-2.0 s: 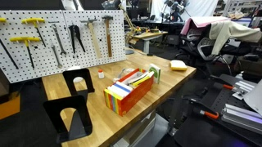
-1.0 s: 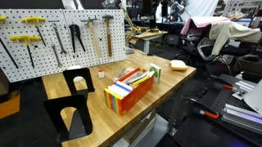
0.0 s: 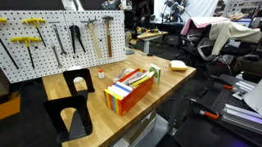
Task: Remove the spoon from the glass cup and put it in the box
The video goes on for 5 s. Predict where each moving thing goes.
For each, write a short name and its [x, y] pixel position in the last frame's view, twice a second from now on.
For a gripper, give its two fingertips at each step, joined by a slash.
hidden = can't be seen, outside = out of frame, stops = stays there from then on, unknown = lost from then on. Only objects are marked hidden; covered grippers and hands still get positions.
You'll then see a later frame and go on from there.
gripper: [146, 28]/[135, 38] [137, 42]/[129, 54] [137, 41]/[129, 53] [134, 53]/[127, 64] [128, 61]/[123, 73] [123, 59]/[121, 72] [125, 60]/[126, 73] [124, 62]/[124, 74] [124, 67]/[125, 72] [125, 69]/[125, 69] [124, 67]/[124, 68]

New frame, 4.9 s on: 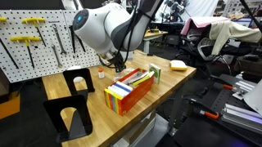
light blue spoon: [119, 72] [120, 62] [130, 51] [142, 40] [151, 42] [161, 45] [154, 52] [144, 60] [134, 68] [132, 74] [133, 79]
gripper: [125, 68]/[125, 68] [125, 60]/[125, 61] [133, 47]/[133, 48] [146, 36]/[145, 36] [154, 32]/[153, 33] [162, 42]/[161, 42] [160, 49]/[159, 49] [143, 56]/[142, 56] [136, 66]/[135, 66] [136, 72]/[133, 72] [138, 67]/[125, 69]

